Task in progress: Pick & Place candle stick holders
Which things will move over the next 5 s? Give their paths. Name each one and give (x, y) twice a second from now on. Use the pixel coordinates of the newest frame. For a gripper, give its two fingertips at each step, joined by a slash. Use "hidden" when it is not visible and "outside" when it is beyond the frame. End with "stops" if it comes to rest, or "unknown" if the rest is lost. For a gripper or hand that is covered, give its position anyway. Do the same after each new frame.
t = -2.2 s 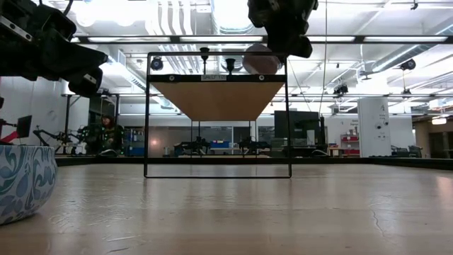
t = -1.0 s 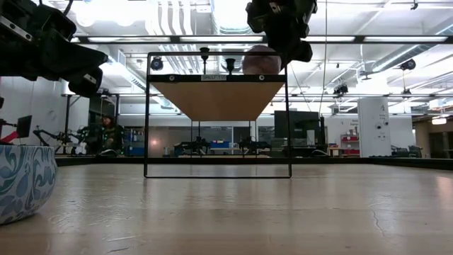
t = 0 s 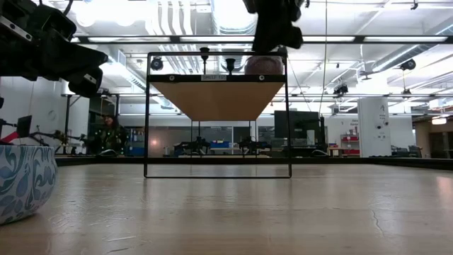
robot's left gripper: (104, 66)/(102, 65) (104, 66)/(102, 65) (104, 66)/(102, 65) (104, 66)/(102, 65) (104, 66)/(102, 65) (104, 66)/(102, 65) (105, 58)/(104, 57) (102, 24)/(100, 23) outside (10, 48)/outside outside
robot's right gripper: (256, 53)/(259, 58) (251, 25)/(251, 26) outside outside outside (376, 19)/(376, 19) (389, 40)/(389, 40) (372, 47)/(372, 47) (373, 58)/(373, 58) (373, 58)/(373, 58) (373, 65)/(373, 65)

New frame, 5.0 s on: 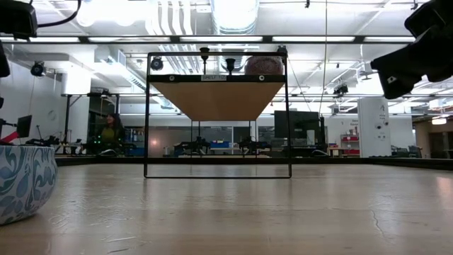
black candlestick holder: hidden hidden hidden hidden hidden hidden hidden hidden (10, 99) (118, 4) (184, 3)
robot's left gripper: outside outside outside outside outside outside outside outside (29, 56)/(28, 55) outside outside

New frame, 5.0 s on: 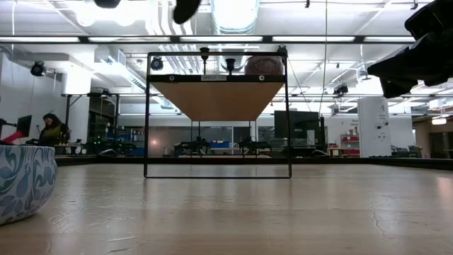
black candlestick holder: (184, 3) (206, 41) (211, 75) (215, 76) stops
robot's left gripper: outside (197, 33)/(197, 33) (210, 67)/(210, 67) (214, 80)/(214, 79) (214, 80)/(215, 80) (211, 79)/(216, 77) (200, 74)/(204, 72) (186, 52)/(190, 46) outside outside (88, 78)/(68, 68)

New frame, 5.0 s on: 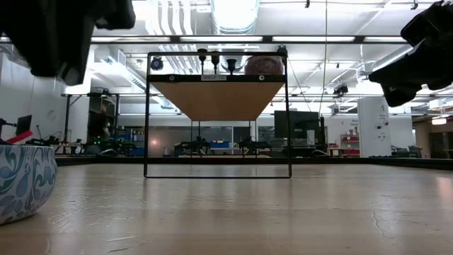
blue floral bowl: (8, 184) (8, 184) (9, 183) (9, 180) (15, 142) (77, 31) (199, 7) (223, 38) (216, 63) (221, 62) (221, 65)
robot's left gripper: (88, 78)/(68, 68) (59, 123)/(30, 120) (51, 158)/(21, 161) (51, 161)/(40, 162) (55, 147)/(54, 147) (126, 41)/(126, 41) outside (221, 45)/(221, 45) (217, 68)/(217, 68) (223, 67)/(223, 67) (224, 74)/(224, 74)

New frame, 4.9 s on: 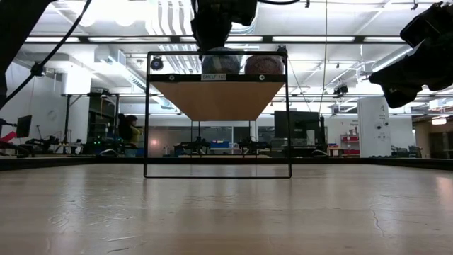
robot's left gripper: (223, 74)/(223, 74) (224, 74)/(224, 73) (223, 72)/(225, 70) (212, 45)/(212, 41) outside (21, 25)/outside outside outside outside outside outside

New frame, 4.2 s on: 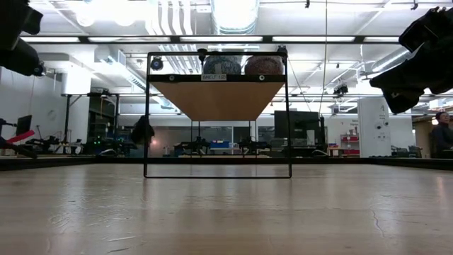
black and white patterned bowl: hidden hidden hidden (147, 7) (159, 34) (172, 60) (178, 64) (181, 67) stops
robot's left gripper: outside outside (48, 41)/(48, 41) (155, 8)/(155, 8) (168, 52)/(168, 52) (171, 69)/(171, 69) (174, 73)/(175, 72) (178, 71)/(180, 70) (185, 53)/(186, 51) (170, 8)/(171, 6) (141, 7)/(141, 7)
robot's right gripper: (372, 83)/(372, 83) (372, 83)/(372, 83) (372, 83)/(372, 83) (372, 83)/(372, 83) (372, 83)/(372, 83) (372, 83)/(372, 83) (372, 83)/(372, 83) (372, 83)/(372, 83) (372, 83)/(372, 83) (371, 78)/(371, 78) (368, 62)/(368, 62)

